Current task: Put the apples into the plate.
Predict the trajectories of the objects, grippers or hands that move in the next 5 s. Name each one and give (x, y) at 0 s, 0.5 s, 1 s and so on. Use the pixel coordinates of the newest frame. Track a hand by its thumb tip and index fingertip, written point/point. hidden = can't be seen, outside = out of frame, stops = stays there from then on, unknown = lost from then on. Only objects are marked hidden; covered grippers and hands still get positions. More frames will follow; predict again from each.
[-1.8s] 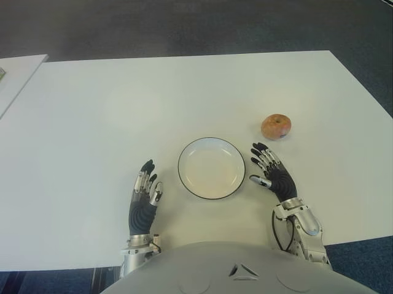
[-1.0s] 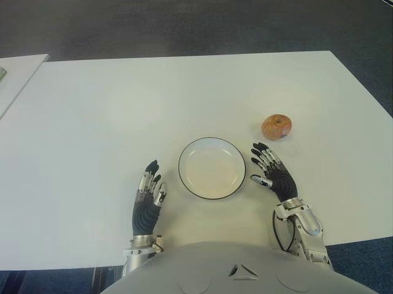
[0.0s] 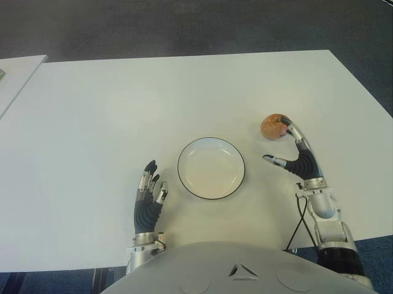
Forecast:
left robot hand: (165, 183)/(154, 161) (166, 177)/(154, 156) (165, 172)/(153, 152) (165, 170)/(153, 150) (164, 170)/(153, 149) stops
right robot hand: (263, 157)/(281, 119) (265, 144)/(277, 97) (265, 129)/(272, 82) (262, 121)/(266, 83) (259, 121)/(263, 90) (258, 125)/(261, 95) (257, 128)/(260, 100) (256, 133)/(259, 106) (256, 136)/(259, 110) (256, 136)/(260, 110) (254, 132)/(261, 107)

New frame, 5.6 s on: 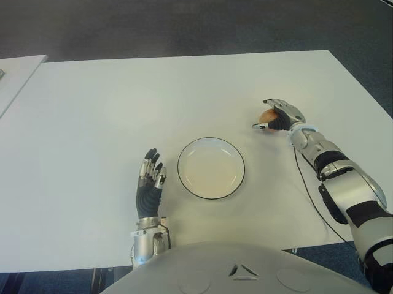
red apple: (273, 121) (273, 121) (274, 120) (276, 119) (276, 119) (276, 118) (276, 116) (259, 118) (238, 121) (225, 142) (219, 158)
right robot hand: (252, 126)/(263, 102) (253, 130)/(263, 108) (254, 131)/(265, 111) (255, 129)/(267, 110) (255, 129)/(267, 110) (255, 130)/(267, 109) (255, 127)/(267, 107) (242, 133)/(248, 109) (225, 141)/(224, 113) (219, 166)/(209, 135) (220, 185)/(201, 154)

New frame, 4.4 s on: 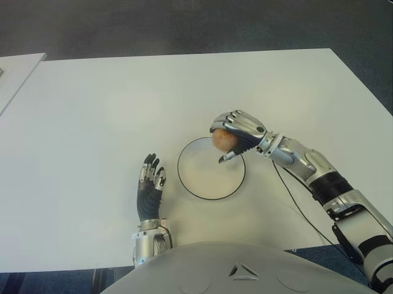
red apple: (226, 138) (219, 155) (220, 172) (220, 184) (218, 187) (215, 184) (212, 180) (211, 178) (210, 176) stops
right robot hand: (219, 162)/(211, 131) (219, 181)/(201, 150) (225, 200)/(201, 170) (228, 212)/(200, 184) (226, 214)/(199, 186) (222, 211)/(196, 183) (219, 205)/(195, 178) (218, 203)/(194, 176) (216, 201)/(193, 174) (214, 202)/(192, 172) (212, 203)/(192, 173)

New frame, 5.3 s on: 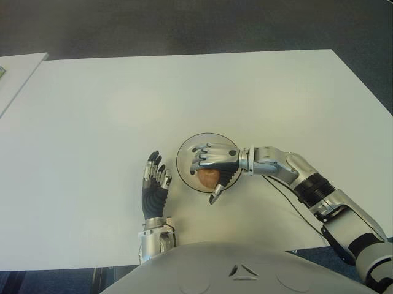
red apple: (211, 175) (211, 175) (211, 175) (211, 175) (213, 172) (216, 169) stops
right robot hand: (211, 204)/(192, 173) (210, 202)/(183, 168) (210, 202)/(181, 167) (210, 202)/(181, 167) (208, 196)/(181, 161) (204, 187)/(180, 150) (202, 183)/(179, 146) (205, 171)/(182, 133) (218, 147)/(198, 113) (255, 118)/(239, 103) (282, 115)/(268, 106)

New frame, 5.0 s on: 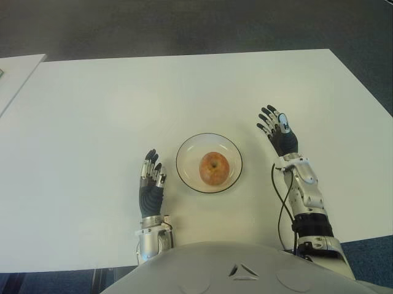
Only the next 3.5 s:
left robot hand: (163, 168)/(152, 151) (158, 170)/(147, 153) (158, 168)/(147, 152) (158, 169)/(147, 153) stops
right robot hand: (282, 115)/(268, 106) (281, 133)/(268, 122) (270, 144)/(261, 128) (267, 147)/(260, 130) (265, 151)/(259, 132) (263, 155)/(259, 134) (266, 155)/(262, 135) (269, 156)/(265, 137)

